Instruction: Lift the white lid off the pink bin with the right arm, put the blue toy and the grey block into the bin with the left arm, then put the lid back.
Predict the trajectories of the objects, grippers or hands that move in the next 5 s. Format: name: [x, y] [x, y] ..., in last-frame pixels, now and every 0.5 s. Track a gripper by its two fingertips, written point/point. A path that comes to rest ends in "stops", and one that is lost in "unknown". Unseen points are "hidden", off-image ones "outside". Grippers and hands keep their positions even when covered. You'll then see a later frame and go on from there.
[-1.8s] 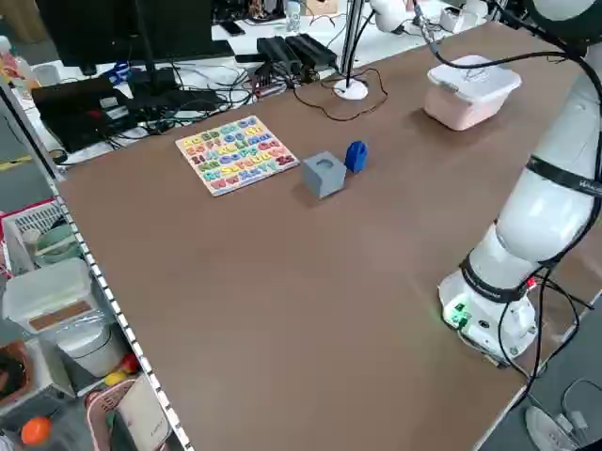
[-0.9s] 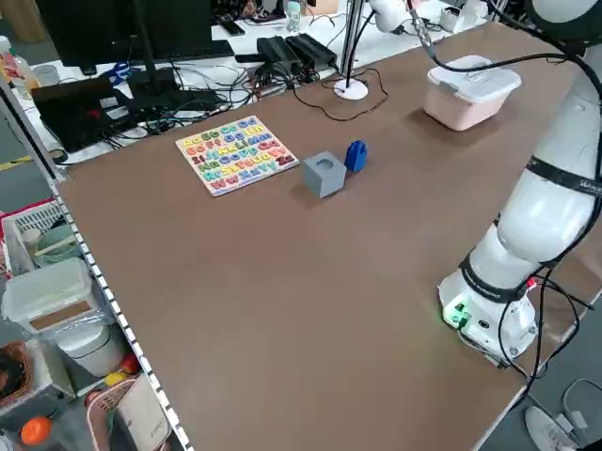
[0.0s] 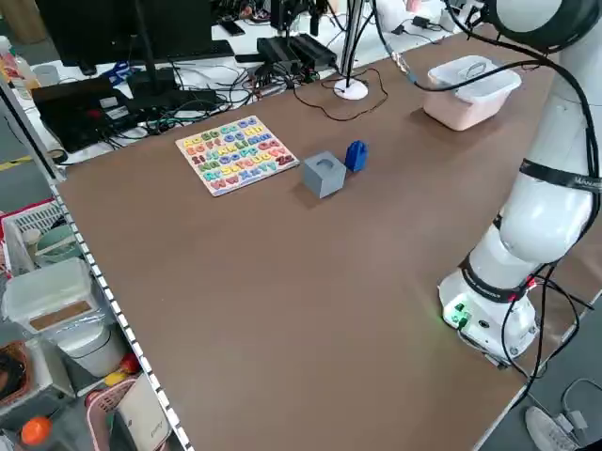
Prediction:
white lid: [474, 77] [474, 77] [474, 77] [474, 77] [474, 77] [475, 77] [476, 76] [476, 76] [478, 73] [483, 69] [494, 51]
blue toy: [356, 156] [356, 156] [356, 156] [356, 156] [356, 156] [356, 156] [356, 157] [354, 156] [351, 154] [349, 151] [354, 118]
left gripper: [287, 34]/[313, 28] [293, 68]/[319, 60] [307, 91]/[332, 82] [325, 107]/[348, 97] [339, 123]/[359, 113] [343, 138]/[361, 129] [347, 154]/[362, 145] [348, 157]/[361, 150] [345, 154]/[359, 147] [344, 150]/[357, 144] [348, 117]/[362, 111]
right gripper: [468, 37]/[495, 41] [467, 47]/[493, 53] [467, 54]/[492, 60] [467, 58]/[492, 63] [467, 61]/[489, 66] [469, 62]/[484, 65] [471, 64]/[479, 65] [472, 63]/[477, 64] [474, 61]/[478, 62] [477, 56]/[482, 56] [487, 38]/[492, 39]

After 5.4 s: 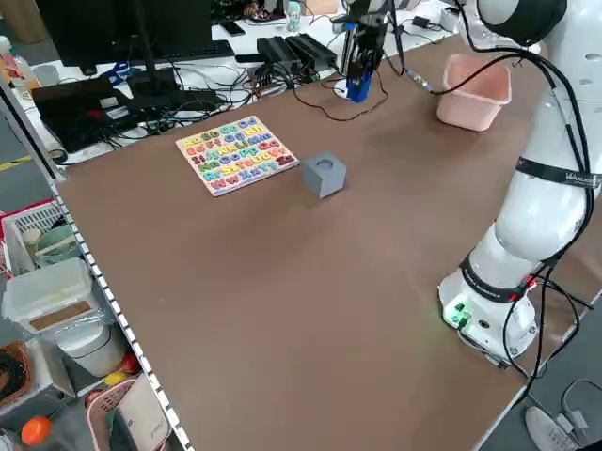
white lid: [504, 34] hidden hidden hidden hidden hidden [504, 18] hidden hidden hidden hidden
blue toy: [358, 86] [401, 72] [443, 57] hidden hidden hidden hidden hidden hidden hidden hidden
grey block: [324, 175] [324, 175] [324, 175] [324, 175] [324, 175] [324, 175] [324, 175] [324, 175] [324, 175] [324, 174] [332, 152]
left gripper: [354, 85]/[367, 79] [397, 71]/[409, 66] [441, 57]/[451, 54] [462, 57]/[471, 53] [468, 67]/[477, 61] [411, 84]/[421, 78] [361, 104]/[372, 99] [340, 138]/[348, 136] [322, 164]/[329, 166] [321, 163]/[329, 166] [330, 140]/[337, 143]
right gripper: [497, 21]/[501, 22] outside outside outside outside outside [500, 8]/[505, 8] outside outside outside outside

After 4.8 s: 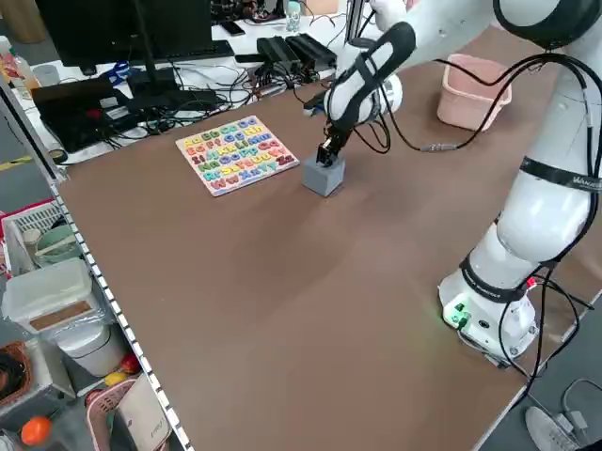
white lid: hidden [508, 16] hidden hidden hidden hidden hidden [497, 30] [491, 43] [486, 55] [483, 64]
grey block: [324, 174] [346, 120] [380, 92] [422, 81] [465, 69] [479, 71] [473, 81] [468, 91] stops
left gripper: [321, 163]/[328, 165] [343, 107]/[351, 109] [378, 79]/[386, 81] [421, 69]/[428, 71] [463, 58]/[471, 61] [459, 48]/[467, 50] [422, 37]/[431, 38] [385, 26]/[396, 25] [352, 27]/[361, 27] [320, 27]/[325, 28] outside
right gripper: outside [502, 7]/[507, 8] outside outside outside outside outside [492, 18]/[497, 19] [486, 30]/[491, 31] [481, 42]/[484, 43] [477, 50]/[481, 51]

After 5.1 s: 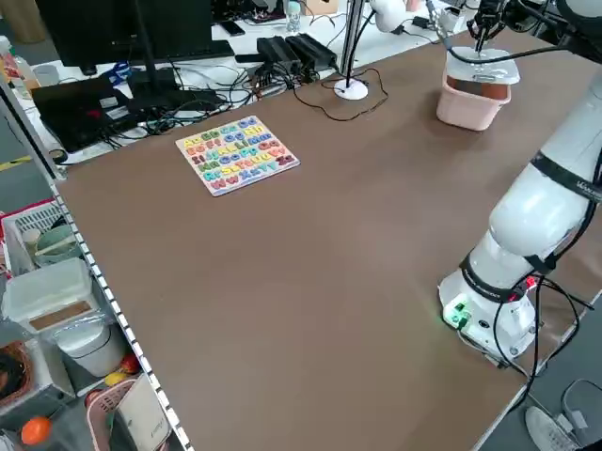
white lid: [483, 66] [481, 70] [479, 75] stops
right gripper: [476, 52]/[481, 53] [476, 57]/[480, 58] [475, 62]/[480, 63] [475, 65]/[480, 66] [475, 65]/[480, 66] [474, 65]/[478, 66] [471, 59]/[478, 60] [472, 46]/[485, 47] [472, 33]/[491, 33] [472, 24]/[495, 25] outside

